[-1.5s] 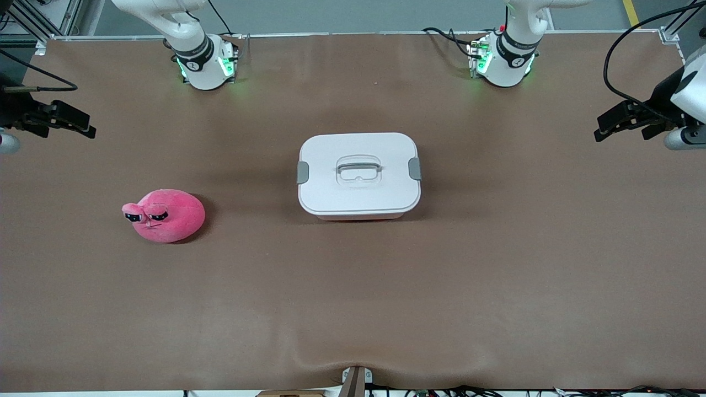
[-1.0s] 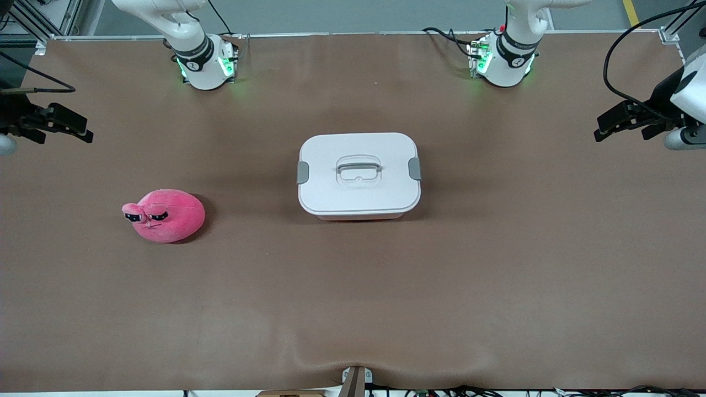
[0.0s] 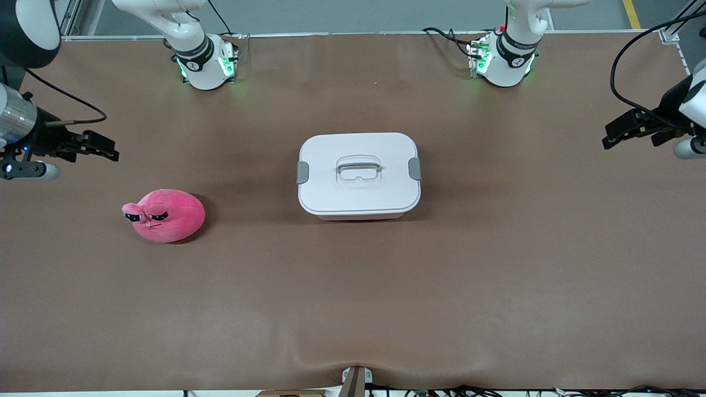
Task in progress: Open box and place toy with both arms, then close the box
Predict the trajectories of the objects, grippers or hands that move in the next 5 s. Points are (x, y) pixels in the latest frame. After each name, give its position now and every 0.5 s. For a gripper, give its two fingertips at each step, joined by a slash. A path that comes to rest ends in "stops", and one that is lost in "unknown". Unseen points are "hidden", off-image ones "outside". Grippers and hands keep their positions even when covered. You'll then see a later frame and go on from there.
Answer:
robot's left gripper: (606, 146)/(652, 142) (599, 151)/(641, 147) (577, 157)/(616, 145) (557, 160)/(592, 142) (529, 160)/(559, 137) (509, 159)/(534, 131) (477, 162)/(497, 130) (433, 164)/(448, 130) (413, 167)/(423, 132) (394, 175)/(399, 141) (372, 178)/(374, 147)
robot's right gripper: (76, 158)/(116, 157) (92, 170)/(129, 169) (112, 180)/(147, 179) (124, 189)/(158, 188) (138, 206)/(171, 196) (143, 215)/(173, 199) (146, 215)/(175, 199) (149, 214)/(170, 203) (148, 212)/(168, 201) (153, 209)/(164, 203) (155, 207)/(159, 205)

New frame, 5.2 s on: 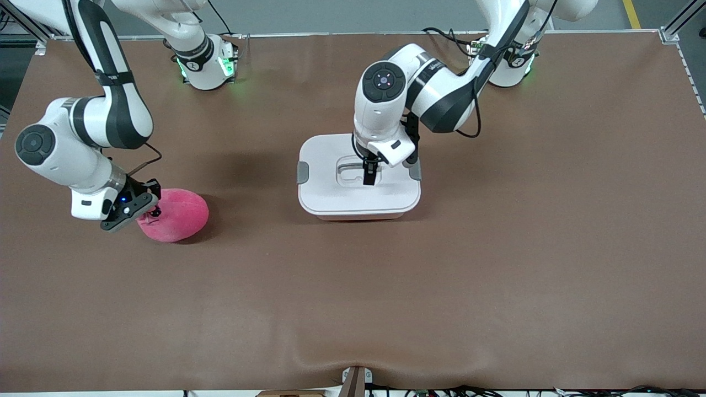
pink plush toy: (172, 215) (154, 224) (136, 232) (123, 238) (114, 241) (102, 250) (120, 252) (177, 243) (235, 234) (268, 199) (302, 172)
white box lid with grey latches: (360, 173) (360, 174) (360, 175) (360, 175) (367, 175) (391, 178) (427, 183) (466, 188) (504, 193) (524, 194) (529, 193)
robot's left gripper: (367, 179)/(369, 148) (360, 181)/(360, 152) (359, 178)/(359, 161) (359, 172)/(359, 170) (362, 166)/(362, 164) (393, 172)/(393, 169) (427, 179)/(427, 176) (472, 183)/(472, 180) (509, 188)/(510, 185) (531, 190)/(531, 187) (536, 188)/(537, 186)
robot's right gripper: (151, 211)/(156, 208) (136, 221)/(140, 217) (122, 229)/(125, 225) (108, 231)/(111, 226) (100, 231)/(102, 226) (87, 240)/(88, 235) (77, 253)/(76, 248) (138, 273)/(135, 269) (232, 230)/(227, 226) (273, 183)/(269, 179) (312, 151)/(309, 147)

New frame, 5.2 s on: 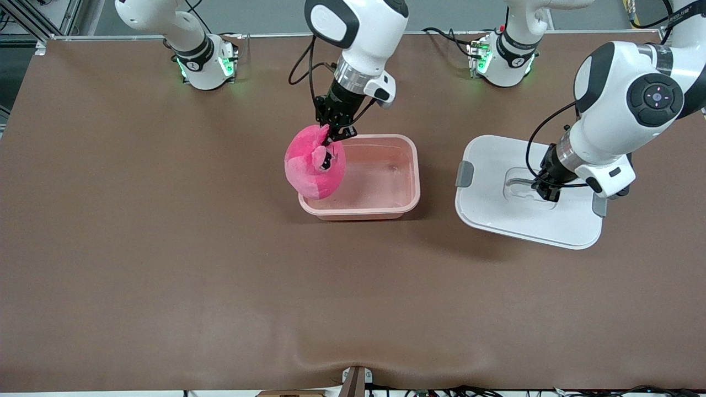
pink plush toy: (314, 162) (338, 176) (360, 181) (369, 181) (371, 181) (371, 181) hidden hidden hidden hidden hidden
white box lid with grey latches: (529, 192) (529, 192) (529, 192) (528, 191) (507, 187) (470, 180) (430, 175) (396, 174) (371, 175) (362, 176) (361, 175)
robot's left gripper: (536, 188)/(536, 185) (536, 187)/(536, 185) (535, 187)/(536, 185) (535, 187)/(535, 184) (513, 183)/(513, 180) (472, 173)/(472, 171) (433, 173)/(433, 171) (397, 168)/(397, 165) (371, 168)/(371, 165) (360, 168)/(360, 166) (359, 167)/(359, 165)
robot's right gripper: (324, 145)/(321, 141) (333, 146)/(322, 131) (315, 146)/(305, 118) (259, 188)/(264, 155) (175, 209)/(198, 174) (80, 211)/(117, 181) (38, 189)/(80, 169) (41, 171)/(85, 157) (46, 159)/(90, 153) (23, 149)/(70, 148) (30, 152)/(75, 151)

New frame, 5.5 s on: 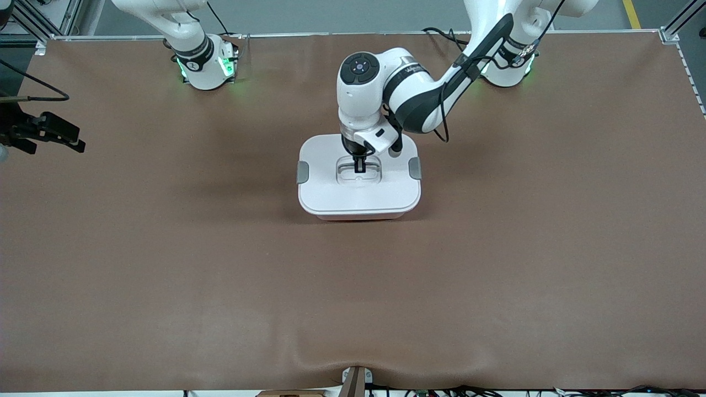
robot's left gripper: (359, 168)/(359, 166) (359, 169)/(359, 167) (359, 180)/(358, 160) (370, 185)/(371, 155) (401, 197)/(405, 165) (444, 207)/(452, 174) (488, 214)/(502, 181) (536, 204)/(563, 177) (604, 192)/(637, 171) (636, 158)/(677, 142) (641, 123)/(689, 116)

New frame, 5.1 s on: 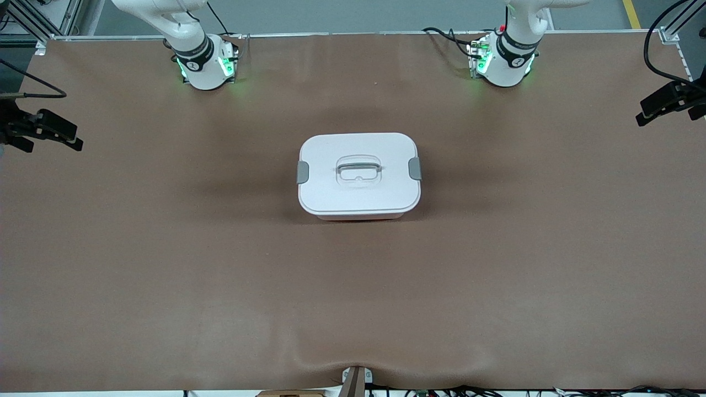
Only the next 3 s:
robot's left gripper: (640, 123)/(689, 116) (636, 122)/(686, 119) (636, 122)/(686, 119) (631, 125)/(680, 122) (630, 124)/(680, 122) (625, 124)/(675, 124) (623, 125)/(673, 124)

